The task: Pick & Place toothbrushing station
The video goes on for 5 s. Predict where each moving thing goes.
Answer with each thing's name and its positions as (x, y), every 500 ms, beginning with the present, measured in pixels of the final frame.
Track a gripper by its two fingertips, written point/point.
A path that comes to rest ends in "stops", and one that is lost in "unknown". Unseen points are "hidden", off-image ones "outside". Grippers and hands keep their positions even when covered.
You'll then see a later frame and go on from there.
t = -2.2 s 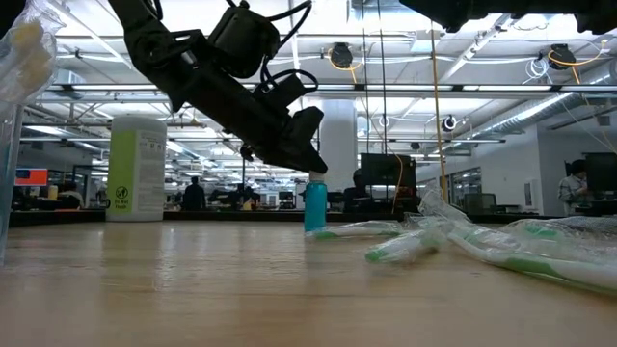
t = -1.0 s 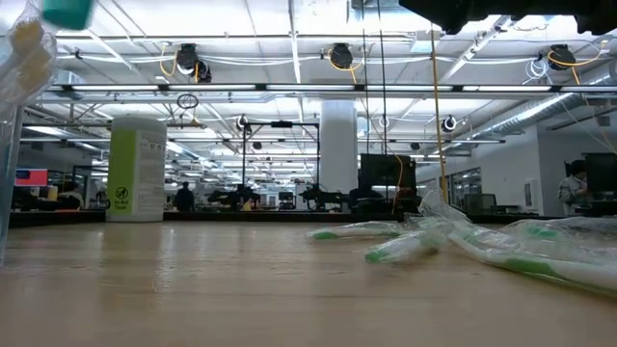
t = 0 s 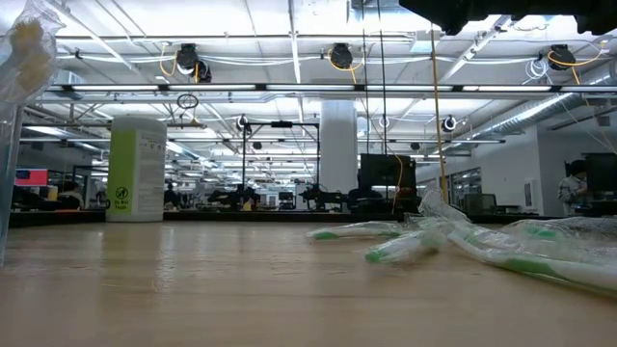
robot's left gripper: outside outside outside outside outside outside outside outside outside (203, 26)/(199, 10) (150, 57)/(145, 41)
robot's right gripper: outside outside outside outside outside outside outside outside outside outside/(401, 10) (420, 93)/(413, 104)

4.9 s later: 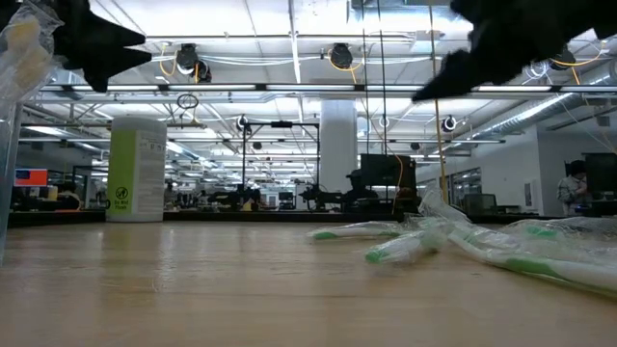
wrapped green and white toothbrush: (368, 230) (368, 230) (368, 230) (388, 232) (465, 232) (482, 231) (482, 231) (480, 230) (471, 229) (463, 228) (459, 227)
wrapped green and white toothbrush: (409, 245) (409, 245) (409, 245) (409, 245) (495, 243) (517, 243) stops
wrapped green and white toothbrush: (538, 260) (538, 260) (538, 260) (539, 261) (566, 272) (573, 275) stops
wrapped green and white toothbrush: (561, 232) (561, 232) (561, 232) (561, 232) (592, 235) (600, 236) stops
robot's left gripper: (152, 55)/(146, 39) (158, 93)/(159, 78) (164, 99)/(165, 85) stops
robot's right gripper: (414, 58)/(407, 74) (404, 155)/(399, 160) (358, 145)/(353, 158) (351, 192)/(339, 207) (485, 184)/(457, 202) (543, 168)/(523, 182) (568, 234)/(575, 225) (500, 223)/(517, 214) (406, 198)/(428, 201) (416, 210)/(443, 213) (418, 222)/(438, 224)

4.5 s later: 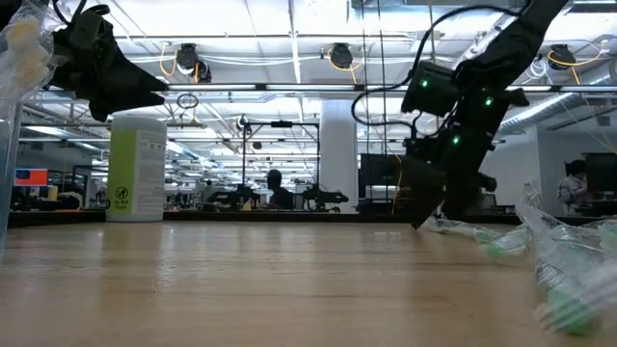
wrapped green and white toothbrush: (463, 228) (459, 227) (456, 225) (387, 144) (304, 52) (269, 47) (261, 76) (266, 101) (270, 109) (270, 110) (255, 81)
robot's left gripper: (165, 101)/(167, 88) (165, 101)/(167, 88) (165, 101)/(167, 88) (165, 101)/(167, 88) (165, 101)/(167, 88) (165, 101)/(167, 88) (173, 79)/(175, 61) (214, 60)/(208, 37) (251, 52)/(247, 29) (252, 45)/(250, 36) (239, 12)/(238, 9)
robot's right gripper: (416, 210)/(443, 213) (418, 222)/(438, 224) (417, 220)/(424, 221) (345, 157)/(347, 162) outside outside outside (241, 38)/(243, 41) (246, 49)/(248, 52) (246, 49)/(248, 52) (249, 66)/(257, 76)

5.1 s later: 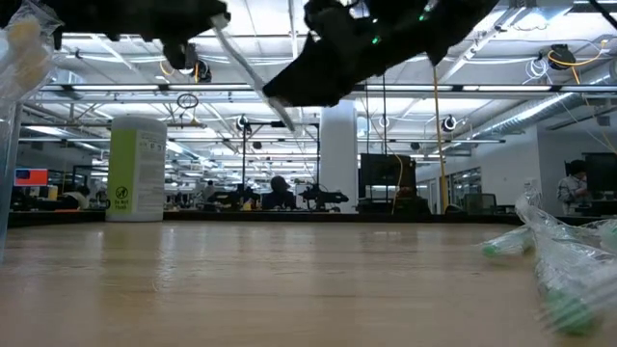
wrapped green and white toothbrush: (252, 74) (155, 60) (58, 46) (30, 53) (19, 65) (8, 77) (14, 77) stops
wrapped green and white toothbrush: (573, 275) (573, 275) (573, 275) (573, 275) (573, 275) (573, 275) (573, 275) (573, 275) (573, 275) (573, 275) (545, 269)
robot's left gripper: (230, 9)/(229, 7) outside outside outside outside outside outside (299, 30)/outside (336, 50)/(327, 16) (337, 63)/(334, 35) (336, 68)/(336, 40)
robot's right gripper: (261, 73)/(269, 85) (317, 39)/(321, 60) (354, 27)/(355, 48) (360, 27)/(361, 49) (361, 31)/(362, 53) (361, 31)/(362, 53) (383, 27)/(382, 51) (409, 47)/(405, 71) (475, 18)/(443, 67) outside/(532, 75) outside

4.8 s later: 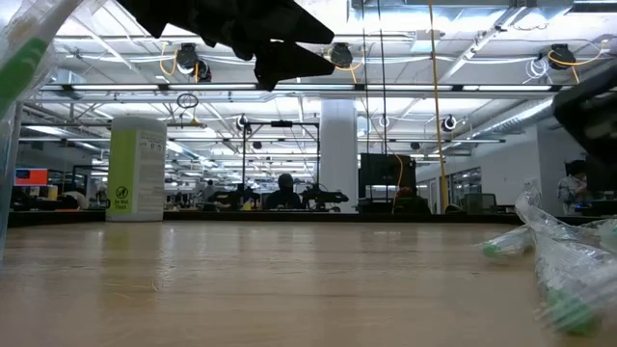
wrapped green and white toothbrush: (513, 242) (490, 237) (468, 232) (445, 227) (425, 225) (416, 225) (416, 225) (416, 225) (416, 225) (416, 225) (434, 225)
wrapped green and white toothbrush: (573, 275) (504, 262) (435, 248) (366, 235) (362, 235) stops
wrapped green and white toothbrush: (600, 236) (576, 235) (552, 233) (528, 231) (458, 229) (430, 227) stops
robot's left gripper: (336, 69)/(336, 41) (336, 68)/(335, 39) (333, 73)/(331, 46) (331, 76)/(329, 52) (323, 106)/(317, 79) (354, 148)/(364, 135) (401, 158)/(418, 152) (382, 166)/(398, 162) (381, 166)/(397, 162) (369, 202)/(385, 204) (369, 232)/(387, 238)
robot's right gripper: outside (557, 243)/(556, 243) (418, 208)/(418, 208) (512, 247)/(512, 247) (419, 194)/(419, 194) (381, 81)/(382, 81) (421, 110)/(424, 111) (472, 205)/(477, 204) (446, 195)/(450, 204) (419, 133)/(421, 144) (419, 123)/(420, 135)

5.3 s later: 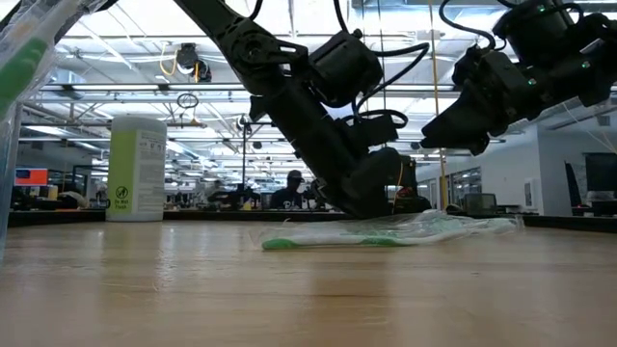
wrapped green and white toothbrush: (447, 225) (432, 150) (379, 56) (360, 30) (359, 31) (359, 33) (365, 64) (364, 81) (362, 80) (355, 73) (339, 55)
robot's left gripper: (371, 240)/(381, 244) (370, 182)/(371, 182) (341, 86)/(341, 86) (330, 52)/(330, 52) (329, 59)/(329, 59) (329, 61)/(329, 60) (329, 65)/(330, 58) (359, 43)/(367, 15) (376, 44)/(388, 22) (384, 26)/(387, 16) (386, 12)/(386, 12)
robot's right gripper: (420, 124)/(421, 135) (416, 75)/(419, 84) (426, 70)/(433, 77) (403, 48)/(402, 61) (366, 9)/(365, 31) (362, 9)/(361, 16) (362, 19)/(362, 21) (352, 64)/(352, 66) (350, 60)/(349, 61) stops

